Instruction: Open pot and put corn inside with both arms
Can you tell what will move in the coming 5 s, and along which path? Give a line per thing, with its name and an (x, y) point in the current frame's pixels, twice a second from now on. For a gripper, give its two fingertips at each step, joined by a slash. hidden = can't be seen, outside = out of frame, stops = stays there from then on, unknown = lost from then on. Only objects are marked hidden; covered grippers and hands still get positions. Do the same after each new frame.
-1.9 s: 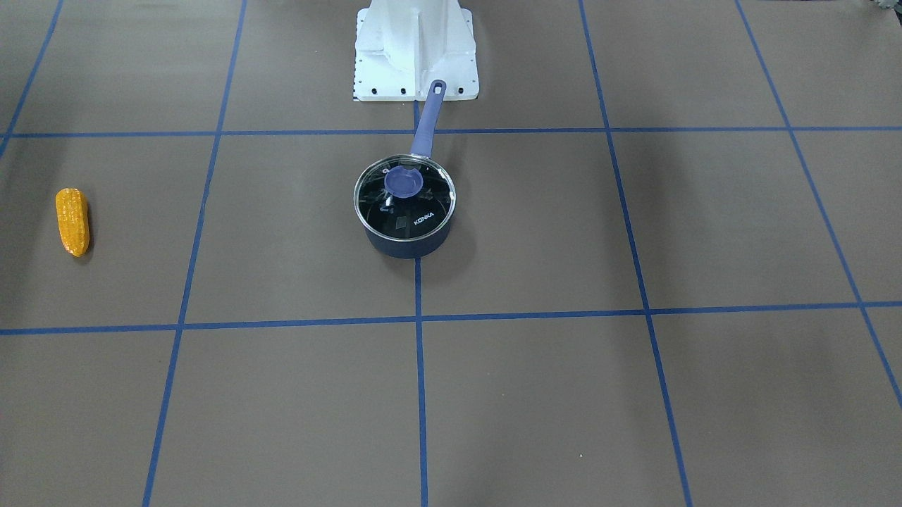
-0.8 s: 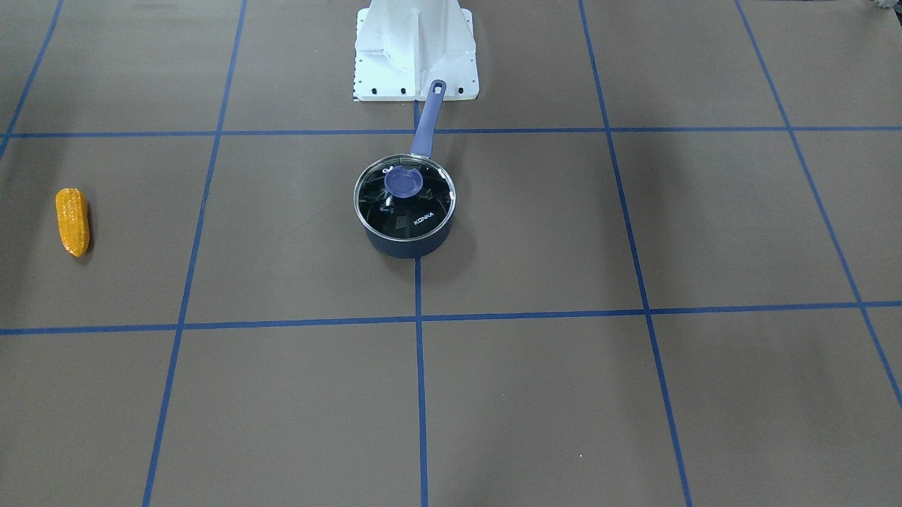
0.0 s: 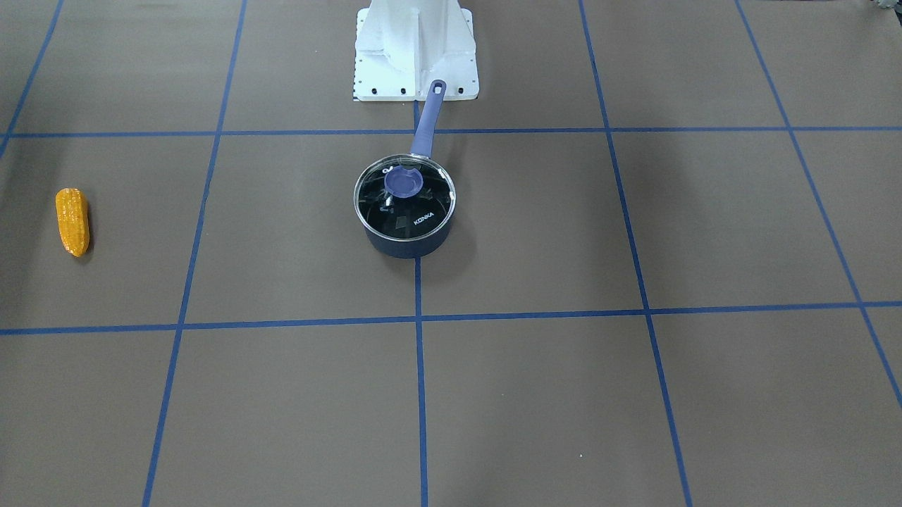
robot's left gripper: outside outside (860, 236)/(798, 217) (650, 218)/(592, 213) (503, 185)/(446, 183) (439, 189)/(384, 187) (433, 185)/(381, 183) (430, 182)/(379, 180) (429, 183)/(379, 181) (427, 187)/(380, 185) (426, 191)/(383, 189)

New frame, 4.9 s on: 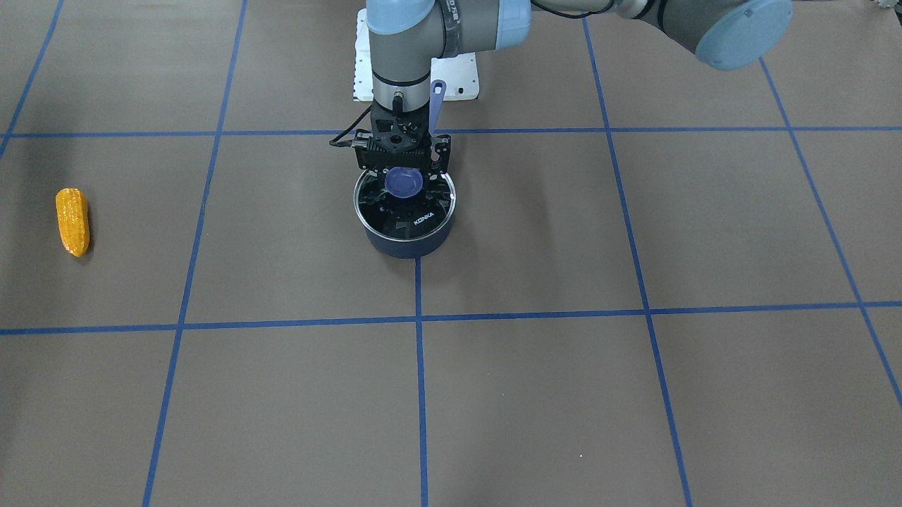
glass lid with blue knob: (404, 197) (404, 193) (448, 184) (559, 170) (672, 181) (716, 199) (736, 218) (736, 223) (734, 226) stops
robot's left gripper: (427, 191)/(382, 188) (422, 190)/(385, 188) (455, 165)/(415, 160) (584, 166)/(543, 156) (704, 179)/(662, 166) (749, 199)/(712, 185) (763, 217)/(731, 203) (761, 221)/(729, 208) (765, 225)/(720, 205) (805, 236)/(756, 214) (851, 239)/(798, 218)
robot's right gripper: outside outside outside outside (82, 219)/(24, 220) (86, 181)/(30, 186) (86, 180)/(30, 188) (94, 186)/(38, 196) (97, 190)/(41, 201) (106, 207)/(51, 219) (92, 217)/(36, 228)

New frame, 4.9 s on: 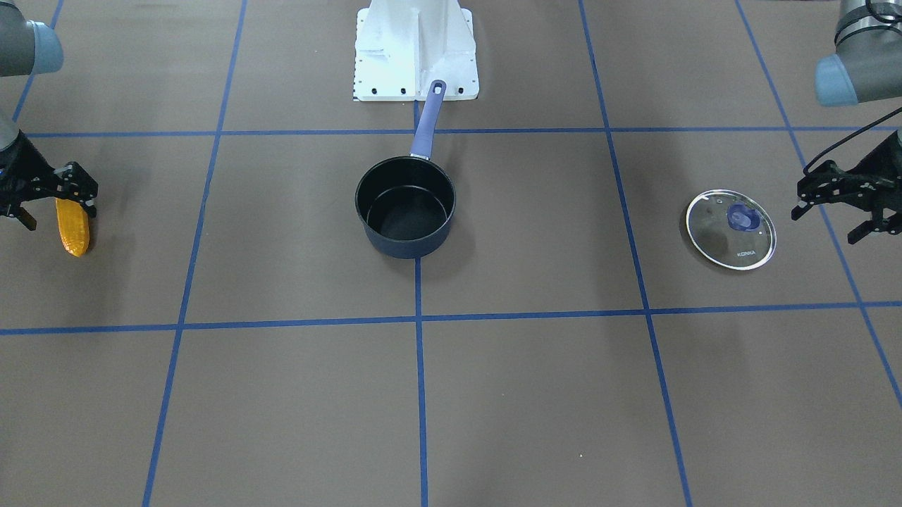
yellow corn cob: (73, 221) (71, 223) (68, 225) (71, 230) (85, 242) (98, 253) (174, 241) (280, 218) (386, 196) (398, 204) (410, 212)
robot's left gripper: (847, 239)/(794, 217) (859, 240)/(805, 219) (860, 240)/(805, 219) (860, 241)/(806, 220) (860, 241)/(806, 220) outside/(854, 214) outside outside stops
robot's right gripper: (93, 216)/(38, 227) (83, 225)/(30, 234) (84, 232)/(48, 238) (87, 232)/(50, 239) (86, 233)/(62, 238) (107, 252)/(81, 257) (178, 251)/(149, 254) (317, 220)/(290, 222) (400, 205)/(376, 205) (421, 200)/(380, 200) (392, 227)/(332, 227)

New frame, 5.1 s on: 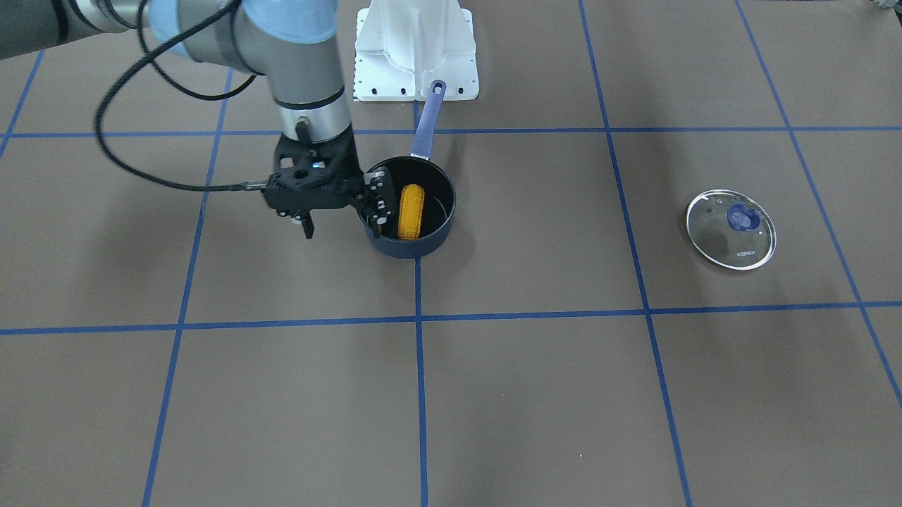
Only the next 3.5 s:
robot's right gripper: (375, 236)/(313, 237) (128, 311)/(46, 319) outside outside outside outside stops

